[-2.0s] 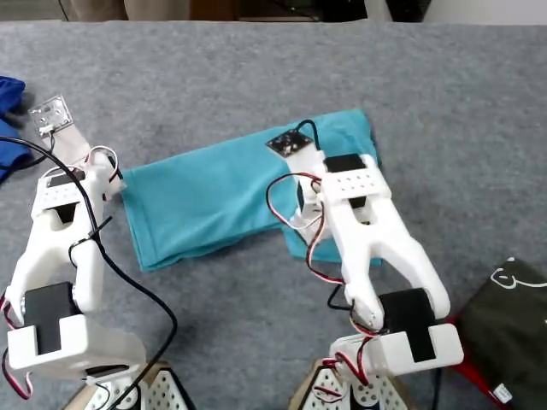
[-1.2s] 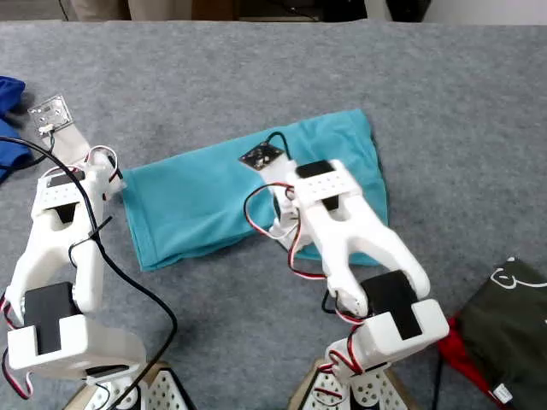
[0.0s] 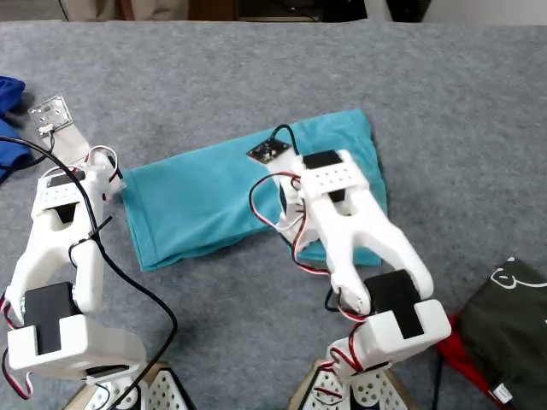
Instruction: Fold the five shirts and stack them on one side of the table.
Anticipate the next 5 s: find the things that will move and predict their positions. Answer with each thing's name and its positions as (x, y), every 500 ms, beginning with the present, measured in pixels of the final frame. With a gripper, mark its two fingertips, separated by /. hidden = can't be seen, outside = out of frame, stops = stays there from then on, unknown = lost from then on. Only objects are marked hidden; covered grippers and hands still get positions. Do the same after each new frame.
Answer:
left gripper: (121, 190)/(111, 196) (121, 190)/(111, 196) (121, 190)/(111, 196) (121, 190)/(111, 196) (121, 190)/(111, 196) (121, 190)/(111, 196) (121, 190)/(111, 196) (121, 190)/(111, 196) (121, 190)/(111, 196) (127, 184)/(116, 190) (116, 174)/(106, 181)
right gripper: (294, 247)/(315, 236) (303, 252)/(322, 241) (298, 252)/(317, 241) (299, 253)/(317, 243) (299, 252)/(316, 243) (294, 250)/(307, 242) (299, 244)/(310, 237) (320, 215)/(331, 208) (335, 205)/(348, 197) (342, 203)/(355, 196) (344, 196)/(357, 188)

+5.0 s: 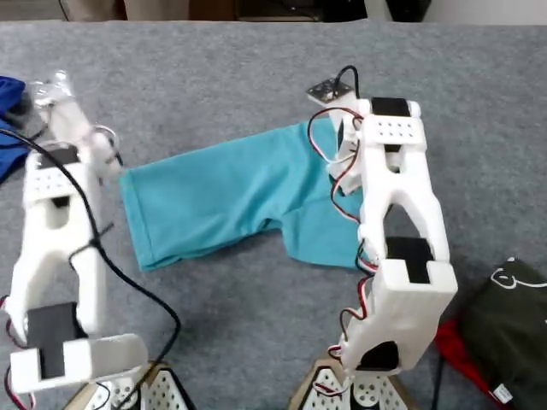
left gripper: (116, 174)/(106, 181) (160, 221)/(149, 225) (148, 225)/(137, 229) (144, 225)/(133, 228) stops
right gripper: (344, 196)/(357, 188) (350, 196)/(363, 189) (356, 193)/(369, 185) (345, 210)/(357, 199) (339, 249)/(348, 232) (338, 260)/(346, 240) (336, 270)/(343, 249) (334, 275)/(340, 255) (333, 269)/(337, 257) (329, 221)/(332, 211) (322, 171)/(326, 162)

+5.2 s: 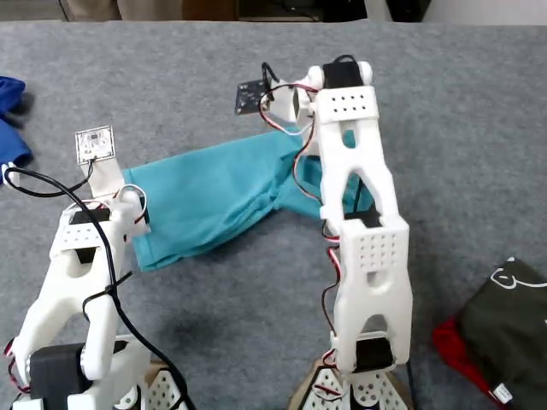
right gripper: (319, 156)/(322, 147) (326, 178)/(329, 164) (330, 198)/(334, 180) (320, 206)/(323, 188) (302, 187)/(305, 175) (304, 167)/(308, 156) (310, 171)/(314, 157) (314, 189)/(317, 172) (297, 179)/(300, 168) (303, 175)/(307, 162) (320, 193)/(324, 176)

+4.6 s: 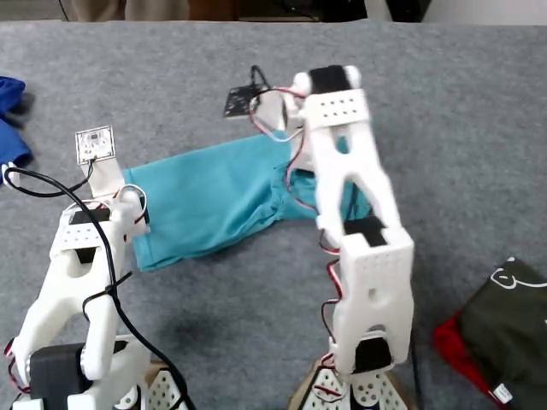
left gripper: (143, 225)/(132, 228) (143, 225)/(132, 228) (143, 225)/(132, 228) (143, 225)/(132, 228) (143, 225)/(132, 228) (143, 225)/(132, 228) (143, 225)/(132, 228) (143, 225)/(132, 228) (143, 225)/(132, 228) (142, 218)/(126, 225) (144, 214)/(117, 226)
right gripper: (306, 174)/(309, 161) (324, 197)/(328, 179) (332, 199)/(337, 181) (338, 188)/(343, 173) (341, 169)/(346, 159) (330, 156)/(334, 147) (320, 170)/(324, 155) (298, 181)/(302, 168) (293, 185)/(297, 172) (326, 164)/(336, 151) (365, 154)/(379, 142)

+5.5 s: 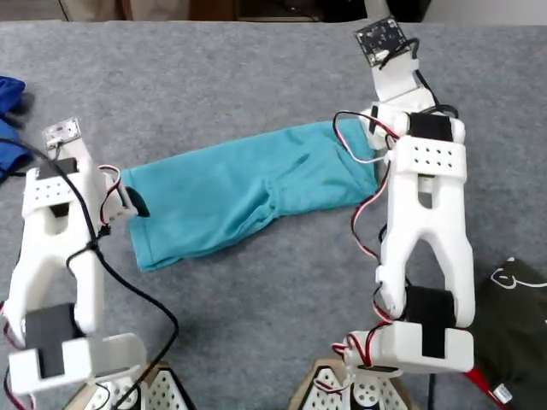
teal shirt: (249, 184) (249, 184) (237, 190) (234, 190) (257, 182) (281, 175) (292, 173) stops
left gripper: (148, 215)/(108, 232) (153, 223)/(119, 236) (127, 224)/(117, 229) (123, 222)/(113, 227) (190, 182)/(180, 184) (261, 163)/(251, 163) (317, 167)/(307, 166) (339, 171)/(324, 170) (309, 130)/(287, 132) (163, 146)/(152, 154) (160, 147)/(150, 154)
right gripper: (397, 161)/(414, 151) (401, 161)/(418, 151) (421, 157)/(439, 150) (492, 160)/(511, 159) (512, 164)/(530, 166) (524, 167)/(542, 170) (524, 167)/(542, 170) (524, 167)/(542, 170) (499, 161)/(518, 161) (335, 151)/(356, 138) (307, 156)/(332, 141)

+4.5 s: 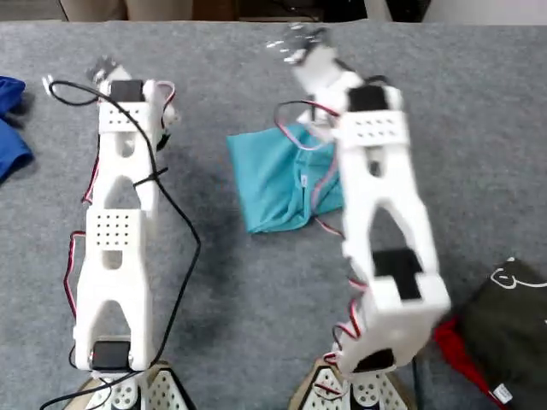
left gripper: (163, 146)/(152, 154) (160, 147)/(150, 154) (160, 147)/(150, 154) (160, 147)/(150, 154) (160, 147)/(150, 154) (160, 147)/(150, 154) (160, 147)/(150, 154) (190, 148)/(179, 152) (247, 153)/(235, 154) (238, 158)/(227, 160) (218, 152)/(207, 155)
right gripper: (335, 151)/(356, 138) (307, 156)/(332, 141) (301, 154)/(321, 141) (302, 156)/(318, 146) (307, 162)/(319, 155) (335, 174)/(346, 168) (363, 183)/(374, 177) (373, 180)/(385, 173) (377, 186)/(391, 179) (368, 197)/(382, 190) (366, 189)/(381, 181)

